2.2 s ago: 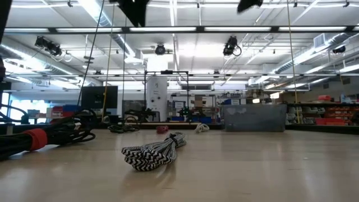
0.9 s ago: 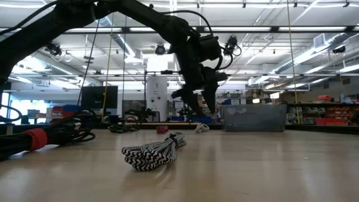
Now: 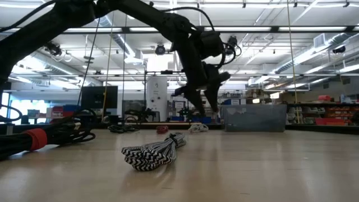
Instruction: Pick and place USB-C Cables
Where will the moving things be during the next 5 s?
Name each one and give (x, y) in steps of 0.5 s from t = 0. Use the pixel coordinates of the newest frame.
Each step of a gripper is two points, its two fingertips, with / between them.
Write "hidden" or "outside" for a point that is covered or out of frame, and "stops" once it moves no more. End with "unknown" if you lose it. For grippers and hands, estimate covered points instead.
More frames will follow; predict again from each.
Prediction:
white coiled cable: (199, 128) (199, 128) (196, 128) (192, 128) (191, 128) (199, 125) (215, 95) (212, 74) (196, 63) (191, 59) (180, 56)
translucent gray plastic bin: (254, 118) (254, 118) (254, 118) (254, 118) (254, 118) (254, 118) (262, 118) (265, 118) stops
robot's left gripper: (202, 113)/(214, 112) (198, 125)/(208, 124) (190, 127)/(199, 129) (188, 115)/(197, 116) (183, 131)/(191, 133) (191, 132)/(192, 132) (222, 84)/(223, 84) (206, 84)/(207, 84) (188, 64)/(188, 64) (186, 63)/(186, 63) (178, 65)/(178, 65)
robot's right gripper: outside outside outside outside outside outside outside (267, 6)/(267, 6) (276, 54)/(276, 54) (265, 64)/(265, 64) (262, 66)/(262, 66)

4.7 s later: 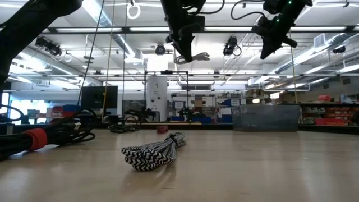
white coiled cable: (192, 58) (172, 54) (152, 37) (142, 15) stops
translucent gray plastic bin: (265, 118) (265, 118) (265, 118) (263, 118) (257, 118) (247, 118) (239, 118) (238, 118) (235, 117) stops
robot's left gripper: (188, 62)/(189, 62) (166, 66)/(166, 66) (150, 39)/(150, 39) (140, 19)/(140, 19) stops
robot's right gripper: (261, 58)/(261, 58) (263, 84)/(263, 84) (259, 107)/(259, 107) (247, 101)/(247, 101) (229, 116)/(229, 116) (205, 100)/(205, 100) (227, 107)/(227, 107) (225, 107)/(225, 107) (212, 99)/(212, 99) (229, 108)/(229, 108) (239, 83)/(239, 83)

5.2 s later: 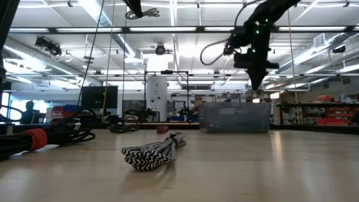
white coiled cable: (141, 14) (144, 16) (146, 17) (155, 25) (190, 58) (214, 83) (218, 105) (219, 127) stops
translucent gray plastic bin: (234, 117) (230, 117) (226, 117) (222, 117) stops
robot's left gripper: (140, 18)/(141, 18) (140, 18)/(141, 18) (140, 18)/(141, 18) (149, 28)/(149, 28) (202, 56)/(202, 56) (213, 89)/(214, 89) (213, 89)/(217, 87) (165, 76)/(170, 77) (157, 77)/(164, 78) (154, 56)/(158, 53) (117, 85)/(118, 83)
robot's right gripper: (255, 90)/(255, 90) (263, 114)/(263, 114) (256, 120)/(256, 120) (235, 49)/(235, 49) outside outside outside outside outside outside outside

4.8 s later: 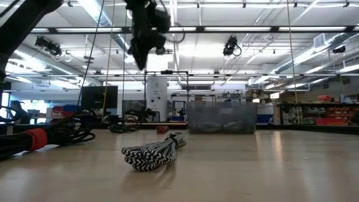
small black coiled cable: (124, 127) (124, 127) (124, 127) (124, 127) (124, 127) (124, 127) (123, 127) (121, 127) (133, 112) (165, 73) (196, 34)
robot's left gripper: (139, 71)/(141, 69) (121, 107)/(122, 104) (138, 107)/(136, 106) (135, 108)/(133, 107) (132, 112)/(129, 110) (132, 116)/(130, 114) (132, 115)/(131, 113) (130, 121)/(129, 119) (129, 121)/(128, 120) (157, 89)/(157, 89) (195, 26)/(195, 26)

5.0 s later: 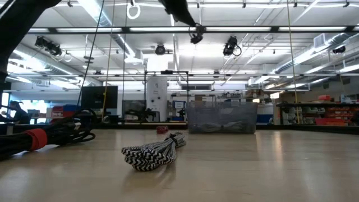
small black coiled cable: (196, 34) (203, 59) (210, 85) (218, 70) (202, 41) (188, 19) (181, 9) (181, 9) (182, 8) (183, 8) (186, 8)
robot's left gripper: (195, 26)/(195, 26) (205, 63)/(205, 63) (209, 72)/(209, 72) (213, 59)/(213, 59) (200, 26)/(200, 26) (175, 9)/(175, 9) outside outside outside outside outside
robot's right gripper: outside outside outside outside (256, 31)/(256, 31) (218, 9)/(218, 10) (197, 16)/(199, 22) (200, 1)/(202, 12) (190, 8)/(193, 19) (188, 4)/(189, 12) (190, 10)/(190, 11)

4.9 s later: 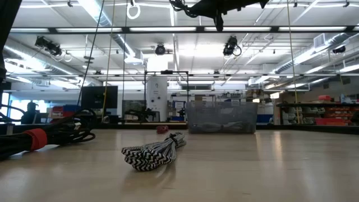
small black coiled cable: (183, 8) (194, 8) (205, 9) (223, 33) (224, 60) (214, 89) (215, 98) (215, 111) (216, 122) stops
robot's left gripper: outside outside outside outside outside outside outside outside (145, 3)/(148, 0) (141, 40)/(146, 40) (159, 92)/(167, 89)
robot's right gripper: (189, 10)/(189, 11) (208, 5)/(208, 6) (214, 10)/(214, 10) (227, 25)/(227, 26) (238, 61)/(238, 61) (223, 84)/(223, 84) (226, 95)/(226, 95) (224, 100)/(224, 102) (214, 74)/(214, 78) outside outside

